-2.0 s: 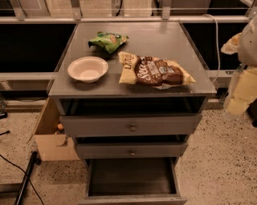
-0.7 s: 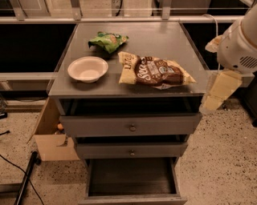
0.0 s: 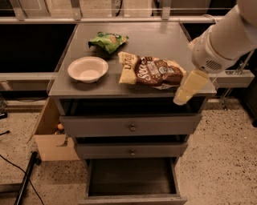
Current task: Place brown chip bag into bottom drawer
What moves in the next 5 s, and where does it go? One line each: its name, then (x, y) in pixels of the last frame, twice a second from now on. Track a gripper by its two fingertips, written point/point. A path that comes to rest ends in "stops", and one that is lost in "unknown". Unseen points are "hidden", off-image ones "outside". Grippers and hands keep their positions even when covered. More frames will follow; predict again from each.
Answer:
brown chip bag: (155, 71) (155, 71) (155, 71) (155, 71) (155, 71) (155, 71) (155, 71) (155, 72) (154, 72) (153, 67) (159, 57)
robot gripper: (178, 102)/(189, 46) (166, 97)/(180, 45) (159, 95)/(176, 47) (157, 94)/(173, 49) (151, 92)/(166, 51) (148, 92)/(162, 53) (147, 93)/(160, 56) (149, 93)/(160, 61) (151, 85)/(158, 68) (157, 79)/(160, 69) (164, 69)/(167, 59)

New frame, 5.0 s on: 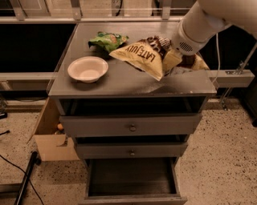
brown chip bag: (159, 57) (188, 67) (191, 65) (214, 75) (237, 99) (235, 129) (235, 139) (210, 151) (186, 163) (169, 169) (153, 175)
robot gripper: (164, 69)/(167, 59) (196, 76)/(198, 64) (199, 74)/(202, 62) (225, 87)/(225, 71) (251, 114)/(250, 96) (248, 141)/(247, 122) (247, 149)/(246, 131) (221, 159)/(221, 143) (195, 169)/(196, 154) (175, 176)/(177, 161) (156, 182)/(159, 168)

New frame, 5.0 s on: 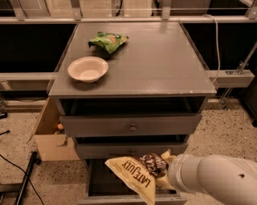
brown chip bag: (153, 175) (153, 175) (152, 174) (150, 171) (151, 167) (154, 167) (155, 168) (155, 173) (153, 179) (154, 182) (151, 183)
robot gripper: (156, 182)/(159, 168) (155, 181)/(158, 168) (154, 181)/(157, 167) (153, 176)/(156, 164) (153, 171)/(156, 161) (156, 173)/(159, 163) (157, 173)/(159, 164) (156, 179)/(159, 170) (155, 185)/(157, 176) (156, 187)/(158, 178) (154, 187)/(156, 178)

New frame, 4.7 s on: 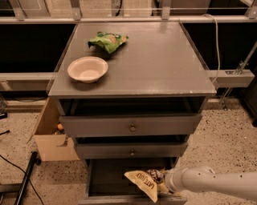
brown chip bag: (154, 183) (150, 183) (145, 179) (144, 174) (144, 170) (144, 169) (144, 171) (144, 173) stops
robot gripper: (156, 188)/(158, 179) (153, 187)/(155, 178) (148, 183)/(150, 175) (146, 177)/(148, 169) (146, 174)/(148, 166) (146, 173)/(148, 166) (146, 175)/(148, 167) (146, 177)/(148, 169) stops

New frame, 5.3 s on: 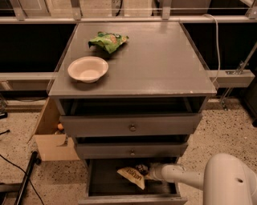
robot gripper: (144, 178)/(146, 170) (144, 178)/(146, 170) (143, 186)/(152, 161) (144, 186)/(154, 160) (146, 183)/(155, 159) (149, 179)/(157, 160) (154, 176)/(161, 161) (163, 172)/(166, 162) (172, 167)/(171, 163) (173, 166)/(175, 161) (179, 163)/(185, 158)

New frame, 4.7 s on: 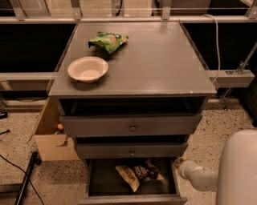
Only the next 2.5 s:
robot gripper: (173, 164)/(179, 159) (182, 162)/(187, 157) (190, 158)/(196, 153) (198, 153)/(204, 149) (203, 144)/(210, 139) (203, 142)/(209, 137)

